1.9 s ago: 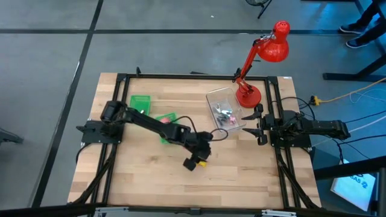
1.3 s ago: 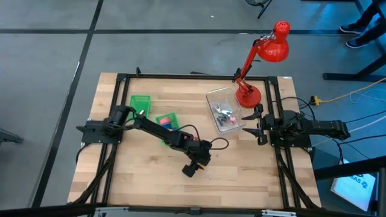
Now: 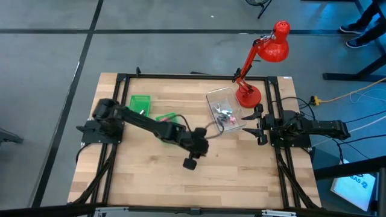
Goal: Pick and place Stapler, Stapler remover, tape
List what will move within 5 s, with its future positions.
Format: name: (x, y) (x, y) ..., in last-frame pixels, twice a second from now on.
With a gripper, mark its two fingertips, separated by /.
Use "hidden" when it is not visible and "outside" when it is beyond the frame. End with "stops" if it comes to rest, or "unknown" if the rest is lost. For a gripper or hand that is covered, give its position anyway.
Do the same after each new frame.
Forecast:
yellow stapler: hidden hidden hidden (143, 104) (135, 105) hidden (141, 106) hidden (141, 106) hidden hidden
green basket with tape rolls: (168, 128) (168, 128) (168, 128) (168, 128) (168, 128) (168, 128) (168, 128) (168, 128) (168, 128) (169, 120) (170, 110)
robot's left gripper: (207, 152)/(206, 155) (197, 124)/(198, 126) (169, 103)/(171, 106) (147, 100)/(149, 103) (133, 105)/(134, 108) (134, 95)/(136, 100) (160, 93)/(161, 99) (175, 124)/(173, 131) (172, 149)/(170, 153) (170, 137)/(170, 137) (177, 110)/(177, 110)

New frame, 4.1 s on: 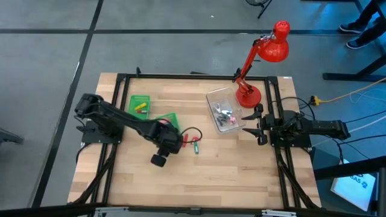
green basket with tape rolls: (168, 128) (169, 118) (170, 108) (170, 102) stops
robot's left gripper: (172, 150)/(170, 153) (170, 131)/(170, 131) (181, 109)/(181, 109) (187, 123)/(189, 126) (182, 134)/(188, 140) (183, 139)/(189, 145) (183, 141)/(184, 143) (179, 135)/(180, 137) (162, 119)/(164, 121) (139, 109)/(141, 111) (137, 110)/(139, 112)

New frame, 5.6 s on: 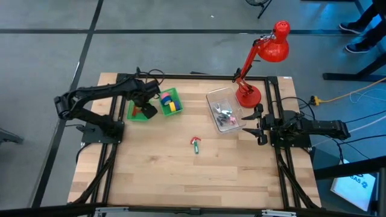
robot's left gripper: (142, 104)/(146, 109) (161, 100)/(162, 106) (194, 114)/(191, 120) (201, 140)/(195, 143) (201, 151)/(196, 152) (199, 150)/(196, 152) (200, 152)/(198, 153) (205, 140)/(204, 141) (197, 114)/(197, 116) (174, 97)/(175, 98) (148, 99)/(149, 100)

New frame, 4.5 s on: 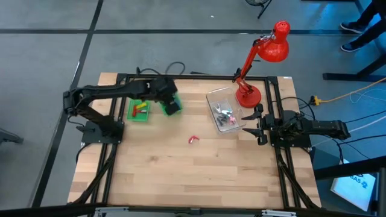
robot's left gripper: (174, 97)/(175, 98) (148, 99)/(149, 100) (135, 103)/(138, 106) (142, 99)/(146, 104) (167, 97)/(169, 104) (187, 119)/(188, 126) (190, 131)/(193, 136) (190, 136)/(194, 141) (192, 137)/(195, 141) (192, 139)/(193, 140) (192, 136)/(192, 137)

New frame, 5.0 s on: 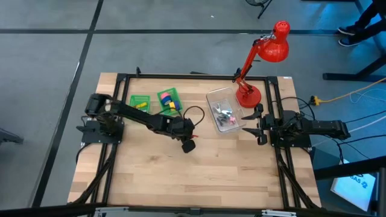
red staple remover: (192, 137) hidden hidden hidden hidden (135, 115) (135, 115) (135, 115) hidden (135, 115) hidden
robot's left gripper: (192, 136)/(192, 137) (182, 119)/(183, 120) (163, 104)/(163, 105) (143, 101)/(144, 102) (130, 103)/(132, 104) (128, 101)/(132, 104) (149, 98)/(153, 103) (163, 111)/(164, 117) (171, 124)/(170, 131) (160, 133)/(157, 140) (153, 132)/(151, 139)

